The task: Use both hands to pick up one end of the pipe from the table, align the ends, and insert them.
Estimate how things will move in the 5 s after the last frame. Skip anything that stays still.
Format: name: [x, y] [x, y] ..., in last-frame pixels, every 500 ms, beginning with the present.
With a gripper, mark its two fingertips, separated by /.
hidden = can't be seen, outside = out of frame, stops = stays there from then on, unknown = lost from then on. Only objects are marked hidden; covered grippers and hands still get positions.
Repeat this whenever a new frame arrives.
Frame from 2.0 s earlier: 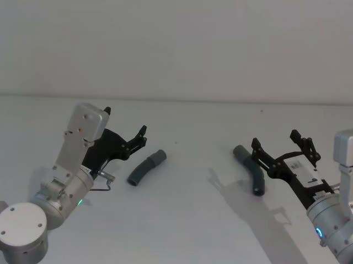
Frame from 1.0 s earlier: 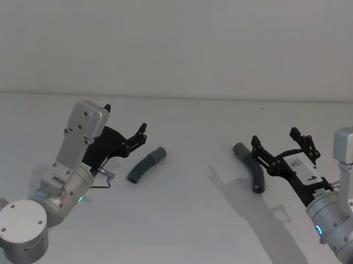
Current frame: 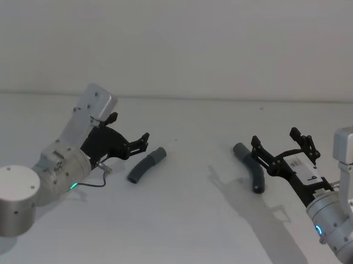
left gripper: [116, 113]/[148, 134] [124, 126]/[151, 147] [131, 133]/[156, 155] [136, 138]/[160, 160] [138, 141]/[162, 162] [139, 142]/[164, 163] [140, 144]/[165, 164] [145, 147]/[162, 161] [149, 150]/[158, 159] stops
right gripper: [255, 137]/[294, 128] [254, 139]/[294, 130] [254, 139]/[294, 131] [254, 140]/[294, 131] [254, 140]/[294, 131] [254, 140]/[294, 131] [254, 140]/[294, 131] [254, 140]/[294, 131] [253, 140]/[293, 131] [249, 142]/[285, 131] [245, 145]/[279, 131]

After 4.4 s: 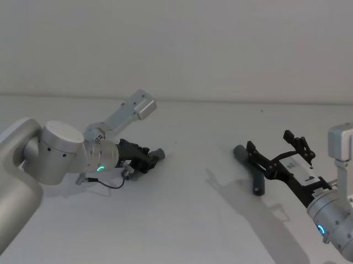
right gripper: [249, 142]/[287, 131] [246, 145]/[280, 131] [242, 147]/[273, 132] [239, 151]/[268, 133] [239, 157]/[266, 139] [236, 165]/[262, 146] [232, 169]/[258, 152] [231, 172]/[257, 156] [231, 174]/[257, 159] stops

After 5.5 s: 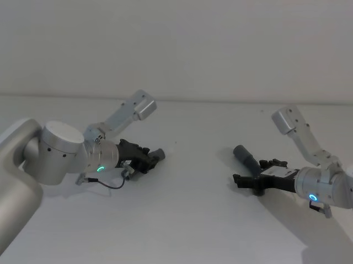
gray hose with white connector: [146, 162] [146, 162] [146, 162] [149, 158] [157, 146] [160, 140] [162, 136] [163, 131] [167, 133] [168, 137] [171, 141]
gray corrugated hose: [252, 168] [248, 169] [248, 171] [248, 167] [249, 154] [249, 154] [250, 158] [251, 161] [250, 165] stops
left gripper: [149, 150]/[158, 159] [149, 150]/[158, 159] [149, 150]/[158, 159] [152, 145]/[161, 154] [160, 133]/[168, 143] [164, 128]/[171, 138] [166, 123]/[173, 135] [169, 119]/[174, 132] [171, 121]/[176, 135] [174, 125]/[177, 140] [177, 129]/[180, 144]
right gripper: [233, 176]/[260, 162] [238, 173]/[256, 164] [242, 172]/[254, 165] [243, 166]/[253, 160] [243, 153]/[254, 147] [245, 154]/[254, 146] [246, 159]/[254, 149] [248, 163]/[254, 151] [246, 168]/[251, 154] stops

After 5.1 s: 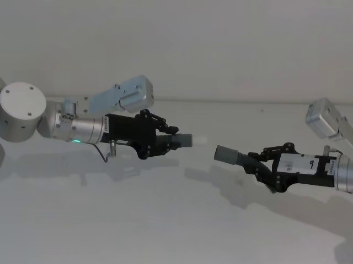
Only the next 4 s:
gray hose with white connector: [172, 141] [175, 143] [177, 144] [178, 146] [178, 148] [177, 149] [176, 148] [175, 148] [176, 151]
gray corrugated hose: [248, 165] [245, 164] [244, 162] [242, 160] [241, 159] stops
left gripper: [178, 130]/[180, 145] [180, 131]/[183, 146] [182, 132]/[185, 147] [184, 133]/[186, 148] [184, 135]/[186, 150] [184, 137]/[185, 151] [183, 135]/[184, 150] [183, 135]/[184, 150] [184, 139]/[185, 154]
right gripper: [244, 168]/[249, 154] [242, 167]/[247, 153] [240, 165]/[245, 152] [239, 164]/[243, 150] [238, 162]/[242, 148] [236, 161]/[240, 148] [235, 163]/[239, 148] stops

